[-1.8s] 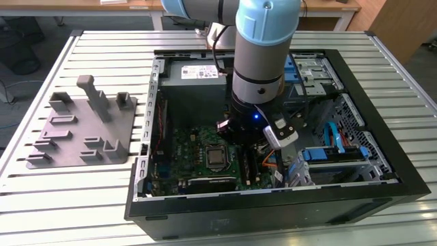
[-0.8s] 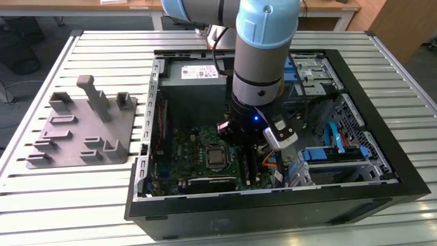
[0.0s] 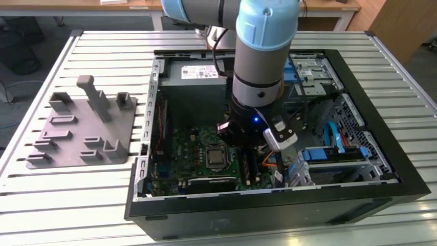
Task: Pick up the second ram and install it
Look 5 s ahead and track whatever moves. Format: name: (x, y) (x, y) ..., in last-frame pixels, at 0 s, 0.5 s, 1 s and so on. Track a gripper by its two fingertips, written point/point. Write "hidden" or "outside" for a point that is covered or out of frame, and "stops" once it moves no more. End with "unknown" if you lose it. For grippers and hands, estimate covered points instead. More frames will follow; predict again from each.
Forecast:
gripper: (247, 155)/(245, 155) (248, 154)/(243, 154) (249, 148)/(244, 148) (247, 141)/(247, 141) (248, 139)/(248, 139) (248, 139)/(248, 139) (248, 139)/(248, 139) (248, 139)/(248, 139) (247, 138)/(247, 138) (245, 134)/(245, 134) (244, 133)/(244, 133)

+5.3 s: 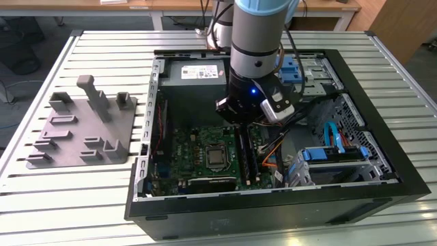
gripper: (244, 133)/(243, 133) (243, 134)/(243, 134) (243, 134)/(243, 134) (243, 135)/(243, 135) (243, 134)/(243, 134) (244, 134)/(244, 134) (245, 142)/(245, 142) (247, 151)/(246, 151) (248, 159)/(248, 159) (248, 162)/(248, 162) (248, 163)/(248, 163)

